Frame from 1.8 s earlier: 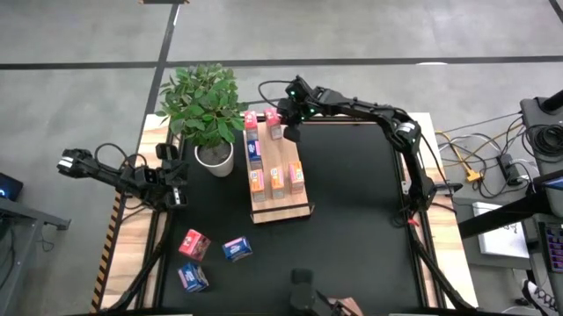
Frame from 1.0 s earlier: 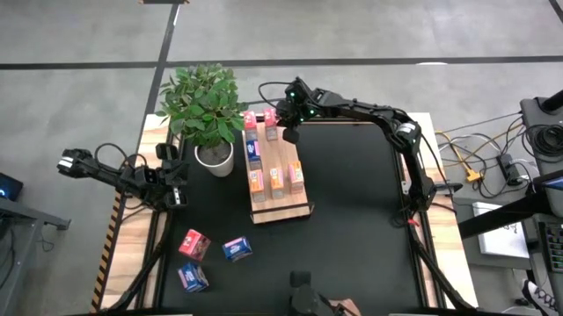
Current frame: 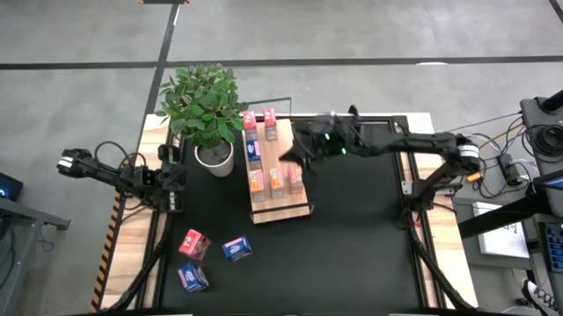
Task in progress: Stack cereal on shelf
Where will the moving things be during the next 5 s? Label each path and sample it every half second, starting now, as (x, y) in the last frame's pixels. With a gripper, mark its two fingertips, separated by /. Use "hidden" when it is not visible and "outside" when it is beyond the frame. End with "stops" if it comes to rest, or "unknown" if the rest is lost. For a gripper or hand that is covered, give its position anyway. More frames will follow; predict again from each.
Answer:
left gripper: (186, 169)/(187, 171) (210, 201)/(210, 205) (200, 225)/(209, 228) (189, 249)/(209, 251) (183, 259)/(209, 260) (179, 262)/(209, 262) (179, 260)/(212, 259) (178, 259)/(214, 258) stops
right gripper: (279, 157)/(280, 160) (296, 195)/(298, 202) (295, 203)/(298, 214) (294, 212)/(298, 227) (276, 222)/(282, 241) (247, 233)/(256, 255) (237, 238)/(247, 259) (232, 241)/(241, 262) stops

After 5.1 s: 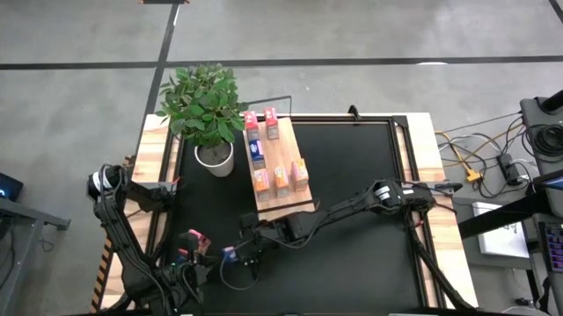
blue cereal box: (237, 253) (250, 239) (274, 201) (281, 157) (275, 131) (275, 132) (276, 133) (279, 138) (289, 141) stops
left gripper: (178, 259)/(216, 261) (178, 262)/(214, 265) (180, 263)/(215, 267) (190, 252)/(218, 256) (200, 238)/(217, 235) (214, 226)/(222, 226) (226, 216)/(226, 219) (227, 214)/(228, 217) (227, 213)/(228, 216) (230, 208)/(231, 211) (231, 205)/(232, 207)
right gripper: (234, 245)/(240, 261) (247, 231)/(253, 247) (274, 194)/(277, 210) (284, 150)/(280, 166) (278, 127)/(275, 141) (277, 127)/(276, 142) (277, 129)/(277, 144) (279, 132)/(281, 147) (286, 134)/(292, 147) (294, 137)/(299, 144) (296, 137)/(299, 143)

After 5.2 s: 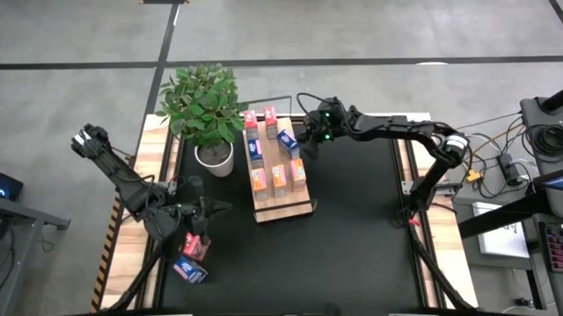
blue cereal box: (289, 144) (278, 151) (274, 154) (274, 155) (274, 155) (274, 154) (274, 154) (273, 155) (273, 155) (275, 153) (281, 150)
left gripper: (231, 204)/(232, 206) (231, 204)/(232, 206) (231, 204)/(232, 206) (231, 204)/(232, 206) (232, 204)/(233, 206) (230, 197)/(231, 200) (224, 182)/(225, 184) stops
right gripper: (295, 137)/(297, 142) (286, 143)/(288, 146) (283, 138)/(285, 140) (282, 145)/(284, 147) (283, 145)/(285, 147) (287, 137)/(289, 140) (289, 133)/(291, 136) (285, 141)/(287, 144) (283, 145)/(285, 148) (287, 144)/(289, 147) (295, 143)/(296, 145)

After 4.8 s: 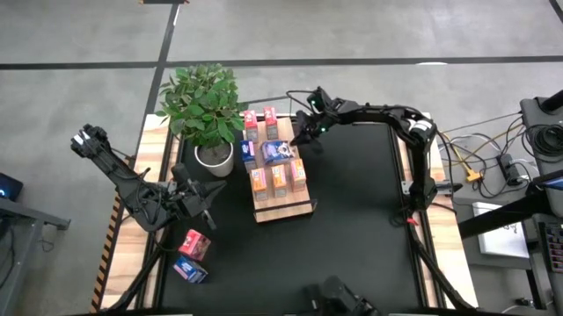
left gripper: (225, 182)/(226, 184) (225, 182)/(226, 184) (226, 182)/(227, 185) (227, 186)/(228, 189) (226, 189)/(227, 192) (223, 196)/(224, 198) (223, 199)/(224, 202) stops
right gripper: (289, 143)/(291, 146) (303, 142)/(304, 145) (305, 135)/(307, 138) (297, 132)/(299, 135) (291, 124)/(296, 133) (286, 129)/(292, 142) (282, 135)/(289, 149) (281, 136)/(286, 150) (281, 137)/(285, 150) (284, 139)/(288, 148) (288, 141)/(290, 144)

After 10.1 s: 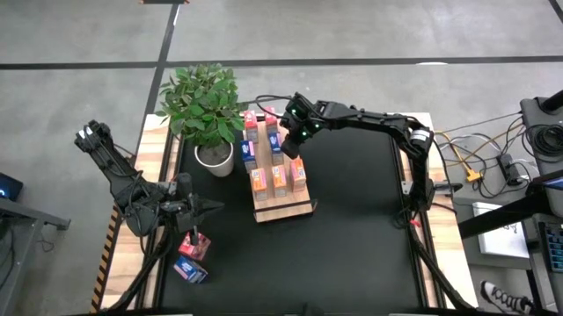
left gripper: (223, 204)/(224, 206) (223, 204)/(224, 206) (225, 205)/(226, 208) (228, 196)/(228, 198) (230, 178)/(231, 181) (235, 163)/(236, 166) (244, 162)/(245, 164) stops
right gripper: (280, 147)/(281, 150) (281, 144)/(283, 147) (287, 139)/(289, 143) (290, 146)/(291, 149) (291, 157)/(293, 159) (293, 165)/(294, 167) stops

